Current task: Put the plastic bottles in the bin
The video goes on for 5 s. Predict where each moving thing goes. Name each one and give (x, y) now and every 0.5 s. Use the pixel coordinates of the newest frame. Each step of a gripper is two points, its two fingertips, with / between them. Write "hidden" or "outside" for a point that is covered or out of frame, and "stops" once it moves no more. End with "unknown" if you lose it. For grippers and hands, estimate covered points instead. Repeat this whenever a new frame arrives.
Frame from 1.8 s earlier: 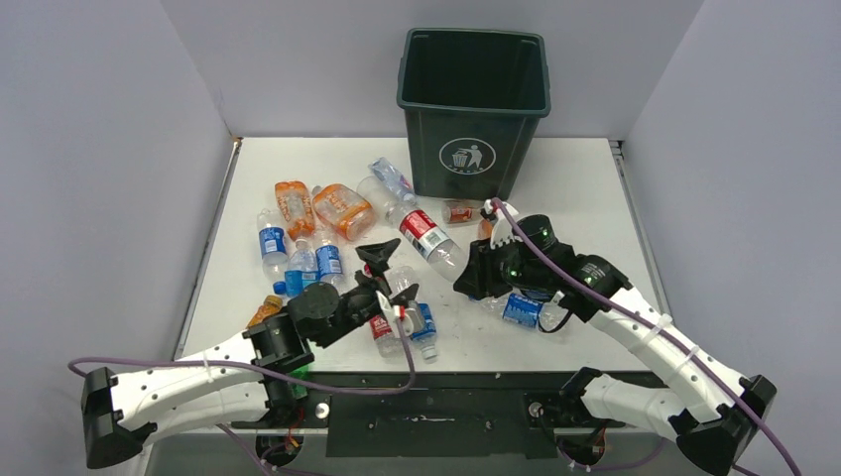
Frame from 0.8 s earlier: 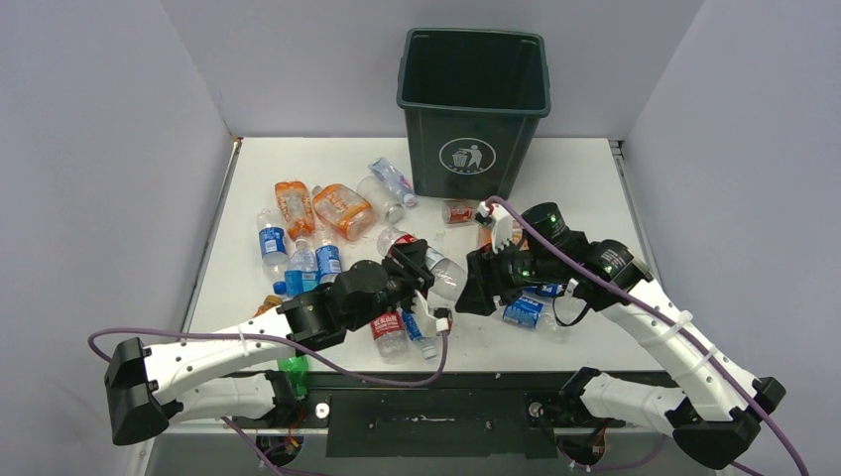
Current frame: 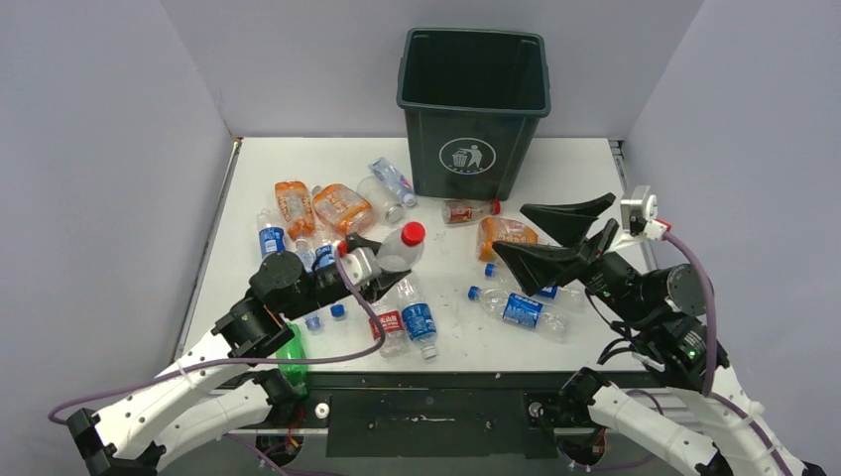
clear bottle with red and teal label: (392, 256) (402, 251) (402, 251) (401, 253) (409, 255) (469, 134) (463, 70) (441, 79) hidden hidden hidden
robot's left gripper: (401, 249)/(410, 268) (408, 260)/(417, 275) (409, 261)/(417, 276) (407, 262)/(416, 277) (401, 255)/(420, 292) (366, 235)/(397, 270) (355, 229)/(391, 258) (351, 227)/(389, 256) (354, 228)/(391, 256) (334, 223)/(375, 246) (337, 224)/(379, 248)
robot's right gripper: (493, 239)/(519, 205) (431, 227)/(455, 194) (398, 223)/(418, 198) (394, 211)/(406, 197) (396, 216)/(406, 206) (494, 79)/(512, 76) (487, 5)/(504, 9) (438, 36)/(453, 36) (422, 35)/(465, 36) (425, 176)/(464, 165) (428, 312)/(460, 297)

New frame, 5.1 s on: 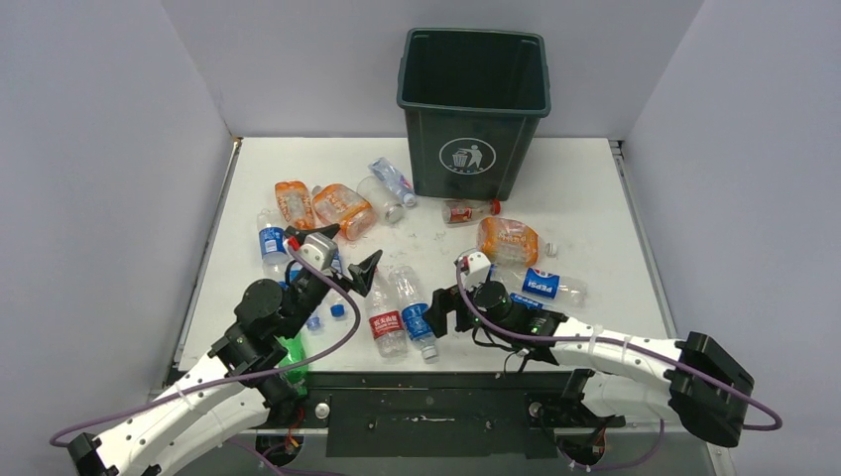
blue-label bottle with white cap: (414, 310) (410, 309) (414, 308) (414, 299) (422, 279) (431, 290) (433, 299) (433, 289) (430, 255) (420, 242) (417, 241)
robot's left gripper: (340, 224)/(381, 249) (346, 226)/(385, 252) (348, 227)/(387, 254) (351, 228)/(389, 256) (364, 235)/(397, 271) (407, 257)/(412, 302) (420, 264)/(413, 290) (421, 269)/(421, 293) (414, 255)/(428, 276) stops
robot's right gripper: (424, 315)/(456, 299) (413, 320)/(443, 306) (409, 324)/(438, 309) (414, 327)/(439, 316) (431, 313)/(448, 303) (446, 326)/(461, 312) (448, 336)/(462, 320) (437, 302)/(466, 272) (464, 222)/(498, 196) (408, 209)/(448, 188) (414, 202)/(431, 193)

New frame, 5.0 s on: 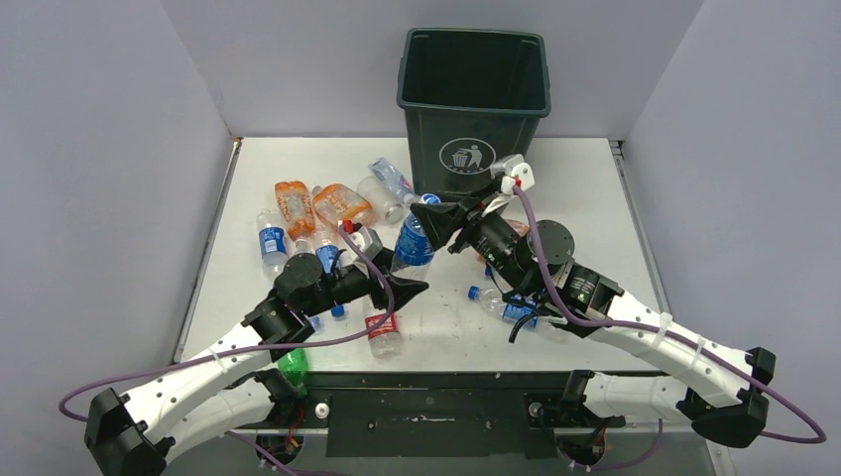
blue-label bottle with white cap: (417, 242) (425, 234) (433, 225) (487, 130) (526, 47) hidden hidden hidden hidden hidden hidden
red-label bottle with red cap: (380, 314) (380, 314) (380, 314) (380, 314) (380, 314) (380, 314) (380, 314) (380, 314) (380, 314) (381, 313) (403, 292)
robot's left gripper: (416, 261)/(428, 282) (413, 265)/(425, 286) (409, 256)/(429, 294) (391, 244)/(417, 284) (383, 240)/(411, 280) (381, 238)/(411, 276) (361, 230)/(398, 258) (335, 222)/(377, 247) stops
robot's right gripper: (414, 202)/(433, 192) (406, 208)/(432, 192) (413, 205)/(426, 197) (533, 67)/(551, 71) (559, 12)/(572, 21) (519, 8)/(553, 28) (463, 78)/(501, 84) (396, 284)/(426, 274) (379, 314)/(408, 301) (369, 320)/(398, 307) (376, 322)/(391, 315)

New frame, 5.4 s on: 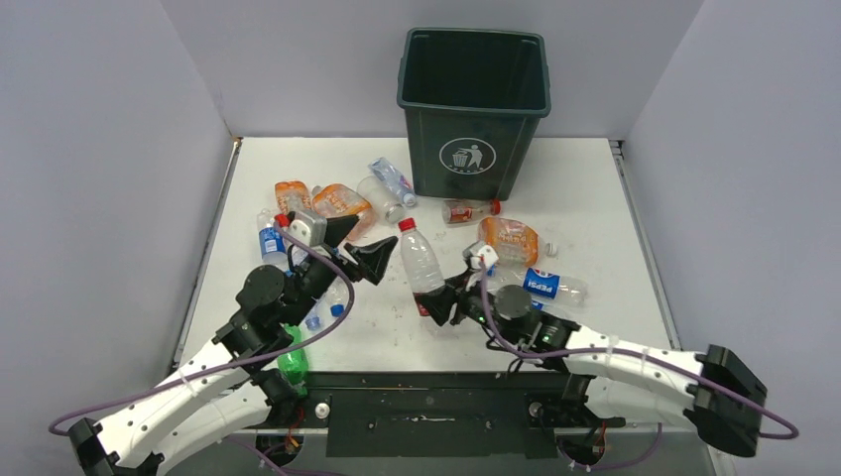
red-label bottle with red cap: (423, 272) (434, 272) (445, 271) (441, 279) (404, 251) (391, 260) (387, 260) (386, 260) (387, 261) (395, 250) (466, 125)
robot's left gripper: (359, 216)/(396, 237) (418, 239)/(437, 258) (443, 255)/(452, 274) (454, 269)/(459, 279) (412, 235)/(421, 252) (397, 250)/(409, 265) (395, 248)/(406, 263) (395, 249)/(407, 264) (396, 251)/(408, 266) (389, 242)/(415, 275) (367, 230)/(400, 261)
robot's right gripper: (418, 295)/(430, 285) (438, 289)/(449, 277) (434, 288)/(443, 276) (424, 302)/(440, 277) (431, 282)/(456, 246) (409, 239)/(444, 209) (390, 234)/(428, 208) (375, 238)/(404, 217) (372, 238)/(402, 216) (383, 230)/(395, 221) (512, 70)/(531, 73)

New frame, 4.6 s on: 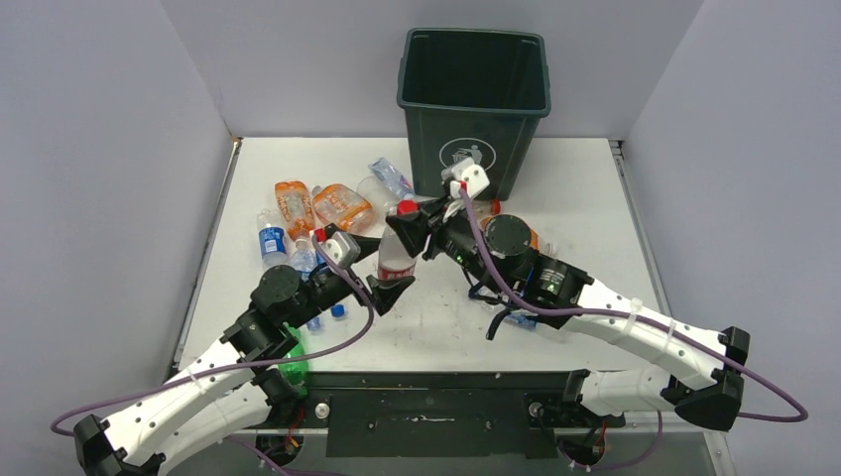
red-label bottle with red cap: (398, 246) (473, 105) (502, 31) hidden hidden hidden hidden hidden hidden hidden hidden
blue-label bottle with blue cap: (520, 310) (520, 310) (520, 310) (520, 310) (520, 310) (520, 310) (520, 310) (511, 318) (503, 326) (496, 335) (476, 327)
robot's left gripper: (385, 241)/(414, 275) (364, 229)/(399, 258) (354, 225)/(391, 251) (355, 225)/(393, 250) (352, 225)/(391, 249) (355, 226)/(392, 252) (366, 231)/(401, 259) (370, 234)/(404, 263) stops
robot's right gripper: (391, 214)/(405, 205) (544, 41)/(562, 47) outside/(541, 7) (457, 19)/(493, 31) (443, 41)/(488, 47) (483, 212)/(523, 216) (488, 284)/(526, 283) (480, 304)/(517, 300) (466, 316)/(502, 308) (462, 317)/(486, 311) (445, 297)/(466, 292)

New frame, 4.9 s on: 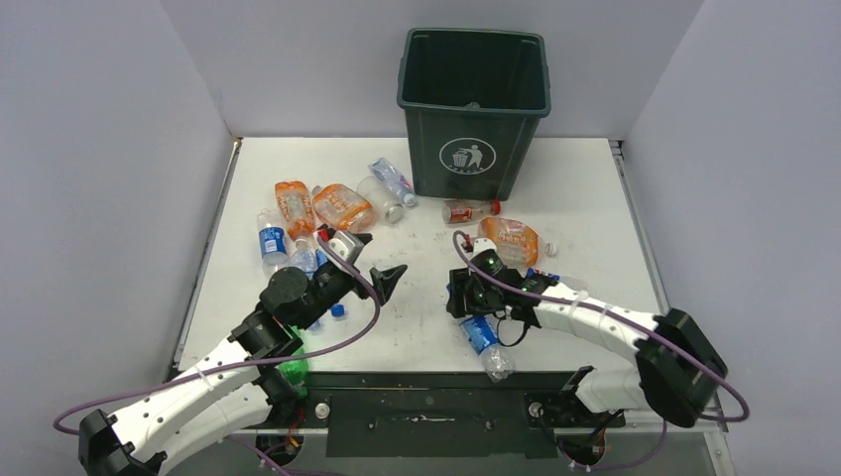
blue-label bottle with blue cap: (480, 334) (453, 279) (445, 266) (439, 271) (426, 266) (411, 248) (406, 246) (404, 246) (422, 217) (457, 164) (491, 112)
robot's left gripper: (372, 235)/(406, 264) (411, 247)/(431, 274) (438, 266)/(444, 296) (441, 269)/(449, 301) (444, 283)/(446, 296) (413, 243)/(422, 259) (406, 254)/(416, 268) (405, 255)/(415, 270) (405, 257)/(415, 271) (380, 238)/(412, 273) (362, 230)/(400, 259)
robot's right gripper: (451, 308)/(471, 304) (435, 242)/(449, 235) (439, 230)/(443, 221) (434, 239)/(432, 227) (428, 251)/(431, 228) (454, 214)/(483, 189) (402, 215)/(430, 195) (397, 213)/(423, 196) (402, 208)/(413, 200) (474, 127)/(492, 122) outside

